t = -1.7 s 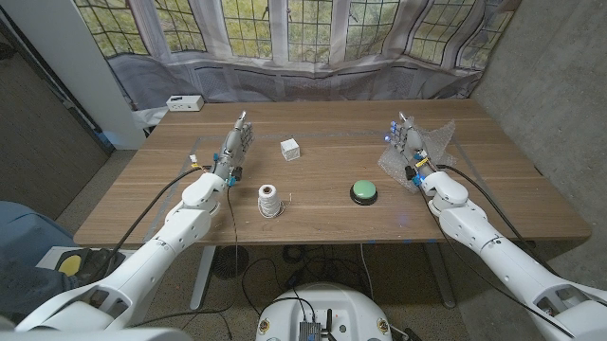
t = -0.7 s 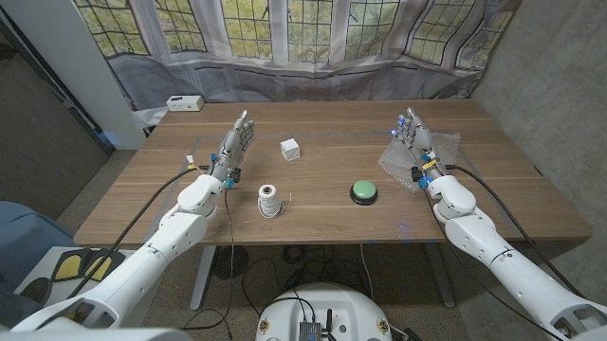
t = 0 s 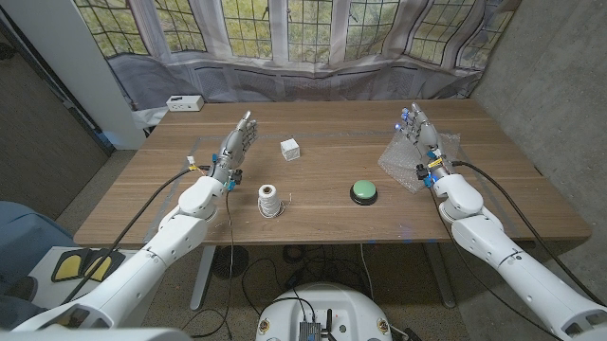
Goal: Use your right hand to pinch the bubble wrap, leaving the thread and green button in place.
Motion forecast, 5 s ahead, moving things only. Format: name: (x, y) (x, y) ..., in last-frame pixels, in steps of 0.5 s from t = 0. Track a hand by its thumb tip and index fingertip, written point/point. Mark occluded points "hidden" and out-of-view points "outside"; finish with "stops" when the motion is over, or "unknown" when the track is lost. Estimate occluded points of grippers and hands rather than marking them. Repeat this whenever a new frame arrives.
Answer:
right robot hand: (414, 104)/(405, 111) (420, 100)/(412, 105) (425, 97)/(418, 100) (425, 97)/(424, 98) (421, 99)/(426, 96) (415, 102)/(426, 95) (410, 106)/(424, 96) (406, 112)/(423, 99) (404, 119)/(421, 102) (403, 125)/(420, 104) (402, 129)/(418, 105)

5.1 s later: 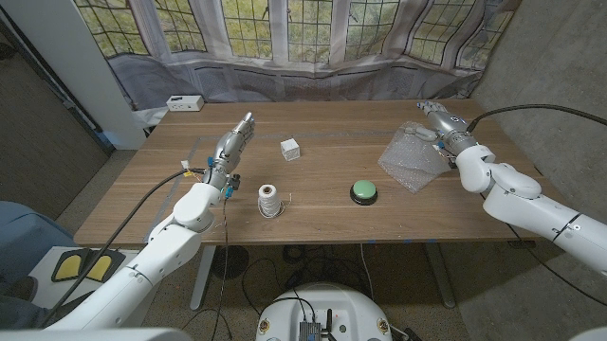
right robot hand: (401, 130)/(417, 105) (400, 133)/(415, 107) (398, 138)/(414, 111) (396, 142)/(413, 116) (393, 146)/(412, 121) (392, 151)/(412, 128) (393, 155)/(413, 135) (396, 160)/(412, 140) (399, 162)/(411, 143) (403, 162)/(411, 144) (406, 162)/(410, 146)

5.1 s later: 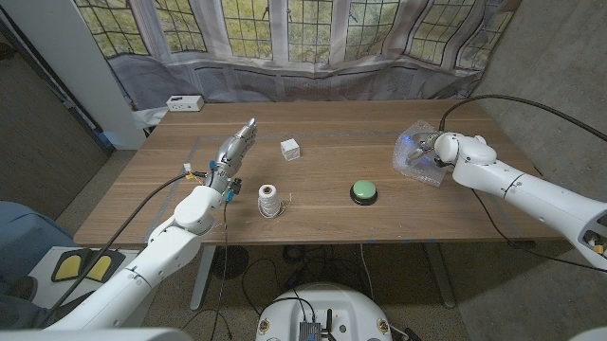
clear bubble wrap sheet: (424, 153) (424, 152) (423, 154) (422, 155) (423, 153) (422, 148) (420, 138) (417, 128) (414, 123) (411, 120) (409, 118)
right robot hand: (407, 162)/(410, 146) (411, 160)/(410, 148) (412, 159)/(409, 151) (412, 159)/(408, 151) (413, 155)/(409, 149) (414, 149)/(410, 143) (412, 140)/(409, 135) (409, 130)/(406, 124) (406, 125)/(403, 119) (403, 122)/(400, 116) (402, 120)/(399, 114)

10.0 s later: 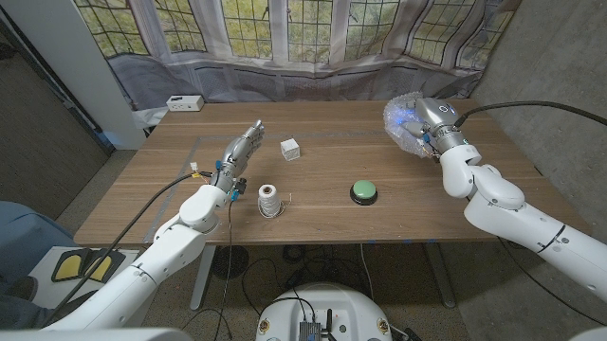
clear bubble wrap sheet: (411, 123) (414, 127) (417, 130) (419, 134) (421, 139) (422, 143) (422, 148) (423, 151) stops
right robot hand: (401, 124)/(400, 113) (404, 127)/(402, 117) (407, 130)/(405, 121) (409, 133)/(407, 126) (411, 136)/(408, 131) (413, 140)/(410, 135) (413, 146)/(410, 140) (413, 150)/(411, 144) (412, 151)/(411, 144) (412, 153)/(412, 142) (411, 153)/(414, 140)

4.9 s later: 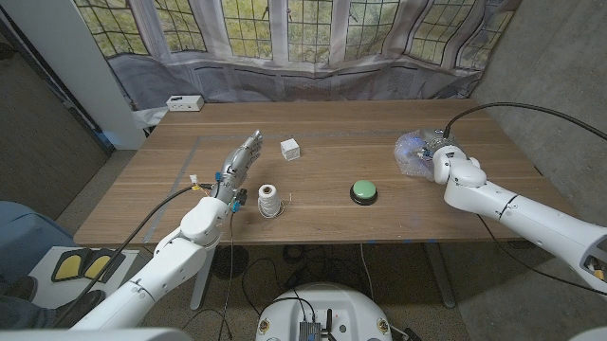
left robot hand: (258, 131)/(262, 136) (259, 131)/(262, 137) (259, 131)/(262, 137) (259, 130)/(263, 136) (258, 129)/(262, 134) (257, 126)/(259, 131) (255, 123)/(259, 129) (255, 120)/(259, 126) (255, 116)/(260, 121) (255, 112)/(260, 118) (254, 109)/(260, 115)
right robot hand: (412, 153)/(413, 141) (408, 151)/(419, 133) (404, 146)/(419, 126) (400, 139)/(418, 117) (397, 132)/(414, 111) (392, 125)/(410, 104) (388, 119)/(407, 98) (385, 114)/(403, 98) (384, 107)/(395, 99) (383, 104)/(387, 101) (385, 106)/(381, 107)

